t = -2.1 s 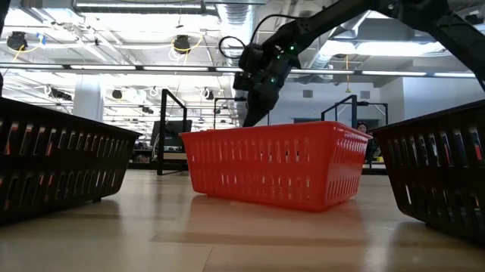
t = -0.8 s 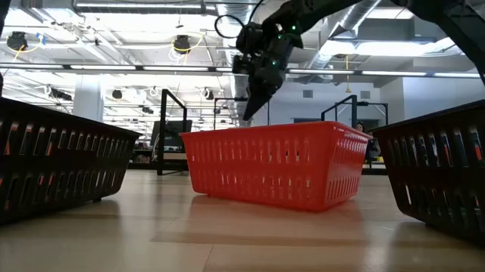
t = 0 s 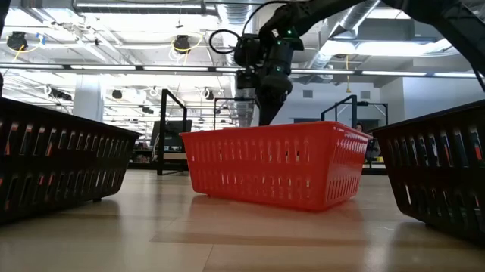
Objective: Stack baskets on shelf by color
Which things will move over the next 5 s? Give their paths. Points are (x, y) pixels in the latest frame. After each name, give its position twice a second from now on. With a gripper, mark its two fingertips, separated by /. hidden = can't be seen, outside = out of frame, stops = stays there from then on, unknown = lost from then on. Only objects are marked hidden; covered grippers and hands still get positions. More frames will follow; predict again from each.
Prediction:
robot's right gripper: (259, 132)/(259, 132) (260, 119)/(260, 119) (256, 104)/(256, 104) (251, 102)/(251, 102) (245, 120)/(245, 120) (244, 120)/(244, 120) (245, 131)/(245, 131) (255, 134)/(255, 134) (263, 95)/(263, 95) (292, 113)/(292, 113) (300, 136)/(300, 136)

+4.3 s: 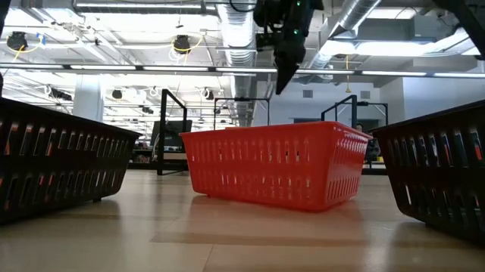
red plastic basket: (276, 165) (276, 165) (276, 165) (276, 165) (276, 165) (276, 165) (276, 165) (276, 165) (278, 165) (268, 112) (251, 55)
robot's left gripper: outside outside outside outside outside (194, 54)/(206, 50) (212, 80)/(227, 73) (216, 118)/(235, 112) (213, 136)/(233, 130) (233, 138)/(234, 137) (237, 10)/(237, 10)
robot's right gripper: (278, 95)/(278, 95) (299, 134)/(299, 134) (307, 135)/(307, 135) (311, 98)/(311, 98) (341, 22)/(341, 22) outside outside stops

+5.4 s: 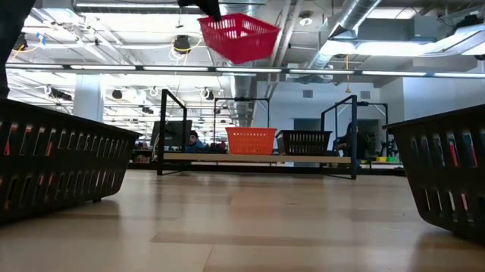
red plastic basket: (239, 37) (218, 75) (216, 98) (215, 102) (218, 101) (223, 87) (222, 60) (216, 30) (211, 29) (205, 44) (202, 57)
robot's left gripper: (218, 22)/(218, 22) (209, 60)/(209, 60) (213, 85)/(213, 85) (211, 86)/(211, 86) (213, 85)/(213, 85) (216, 77)/(216, 77) (211, 38)/(211, 38) (195, 8)/(195, 8) (196, 17)/(196, 17) (190, 31)/(190, 31) (190, 31)/(190, 31)
robot's right gripper: outside outside outside outside (321, 38)/(321, 38) (283, 66)/(283, 66) (266, 83)/(266, 83) (252, 117)/(252, 117) (256, 129)/(256, 129) (270, 134)/(270, 134) (267, 115)/(267, 115)

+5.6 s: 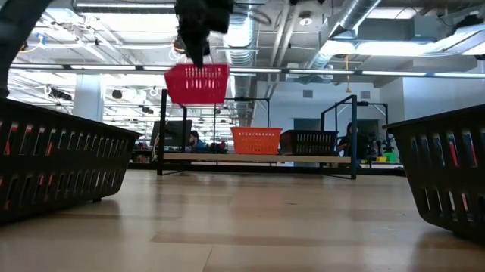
red plastic basket: (197, 84) (199, 109) (200, 134) (200, 136) stops
robot's left gripper: (199, 69)/(199, 69) (199, 108)/(199, 108) (206, 118)/(206, 118) (202, 122)/(202, 122) (198, 123)/(199, 122) (209, 90)/(212, 84) (197, 14)/(201, 9) outside outside stops
robot's right gripper: outside outside outside outside outside outside outside (238, 104)/(238, 104) (204, 117)/(204, 117) (198, 112)/(198, 112) (202, 117)/(202, 117)

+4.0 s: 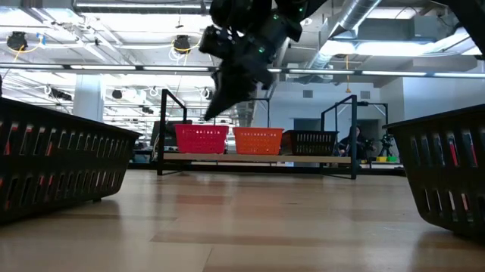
robot's left gripper: outside outside outside outside outside outside outside outside outside (145, 12)/(149, 5) (78, 78)/(70, 64)
robot's right gripper: (204, 117)/(204, 117) (198, 112)/(198, 112) (202, 117)/(202, 117) (205, 124)/(205, 124) (209, 126)/(209, 126) (213, 115)/(213, 115) (290, 32)/(290, 32) (386, 29)/(386, 29) (462, 51)/(462, 51) (458, 47)/(458, 47) (443, 46)/(443, 46)

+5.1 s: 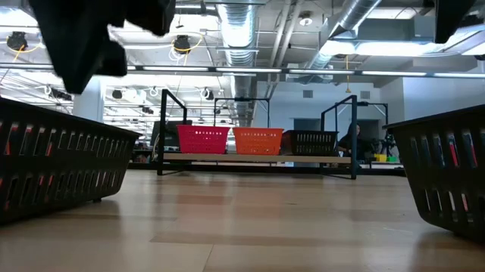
black plastic basket: (64, 158) (64, 158) (64, 158) (78, 152) (148, 122) (218, 91) (260, 63) (274, 47) (280, 45) (293, 43) (300, 53)
robot's left gripper: (69, 94)/(60, 81) (108, 122)/(101, 118) (100, 122)/(80, 113) (77, 134)/(49, 126) (59, 180)/(29, 178) (164, 125)/(164, 125) (244, 40)/(244, 40) (244, 45)/(244, 45) (256, 44)/(256, 44) (265, 37)/(265, 37) outside
robot's right gripper: (442, 46)/(442, 46) (435, 45)/(434, 45) (432, 45)/(432, 45) (428, 45)/(428, 45) (427, 45)/(427, 45) (426, 45)/(426, 45) (364, 27)/(364, 27) (311, 17)/(317, 26) (298, 25)/(305, 34) (306, 72)/(307, 73) (307, 69)/(308, 69)

